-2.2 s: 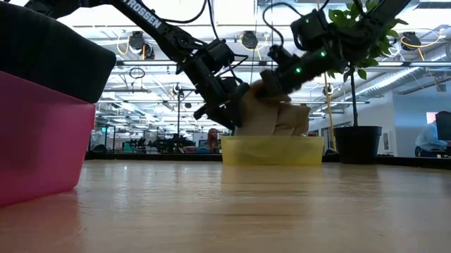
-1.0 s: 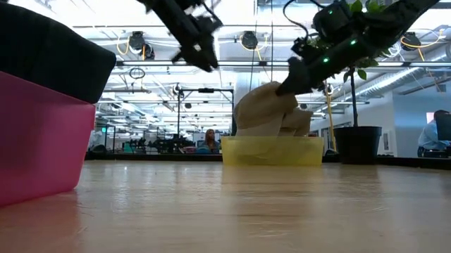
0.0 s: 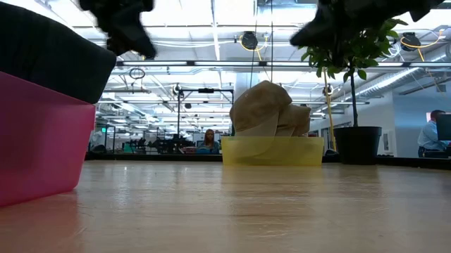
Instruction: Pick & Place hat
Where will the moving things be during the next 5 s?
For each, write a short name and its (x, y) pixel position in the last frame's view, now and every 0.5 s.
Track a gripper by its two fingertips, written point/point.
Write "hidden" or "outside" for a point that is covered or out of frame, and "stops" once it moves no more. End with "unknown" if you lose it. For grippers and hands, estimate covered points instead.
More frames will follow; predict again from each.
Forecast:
dark gray cap: hidden hidden hidden hidden hidden hidden hidden (319, 74) (312, 69) (307, 66) (307, 65)
left gripper: (151, 59)/(156, 53) (115, 53)/(151, 41) (116, 58)/(176, 35) (115, 58)/(178, 38) (116, 60)/(178, 44) (118, 58)/(178, 43) (132, 46)/(189, 27) (146, 33)/(200, 10) (162, 39)/(213, 17) (166, 39)/(210, 16) (161, 27)/(194, 0)
right gripper: (291, 41)/(300, 44) (311, 57)/(361, 77) (398, 55)/(438, 82) outside outside outside outside (330, 11)/(342, 11) outside outside outside

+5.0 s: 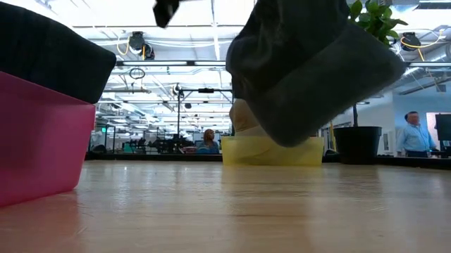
dark gray cap: (307, 65) (317, 51) hidden hidden hidden hidden (21, 11) (32, 23) (35, 27) stops
left gripper: (161, 27)/(194, 0) outside outside outside outside outside (71, 7)/(121, 24) (76, 21)/(132, 44) outside outside (128, 49)/(172, 37)

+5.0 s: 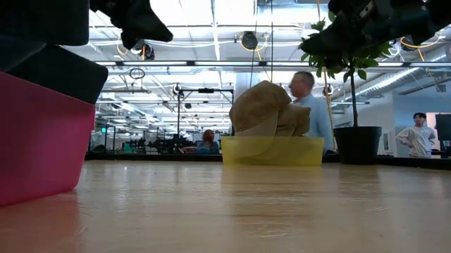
left gripper: (128, 49)/(172, 37) (97, 59)/(135, 44) (70, 62)/(108, 53) (64, 61)/(101, 52) (67, 63)/(105, 57) stops
right gripper: (300, 46)/(328, 65) (303, 48)/(330, 65) (300, 53)/(329, 67) (298, 49)/(326, 64) (298, 49)/(326, 65) (304, 55)/(333, 69) (325, 63)/(353, 82) (342, 65)/(367, 88) (352, 63)/(373, 89) (361, 62)/(378, 89) (361, 62)/(377, 89)

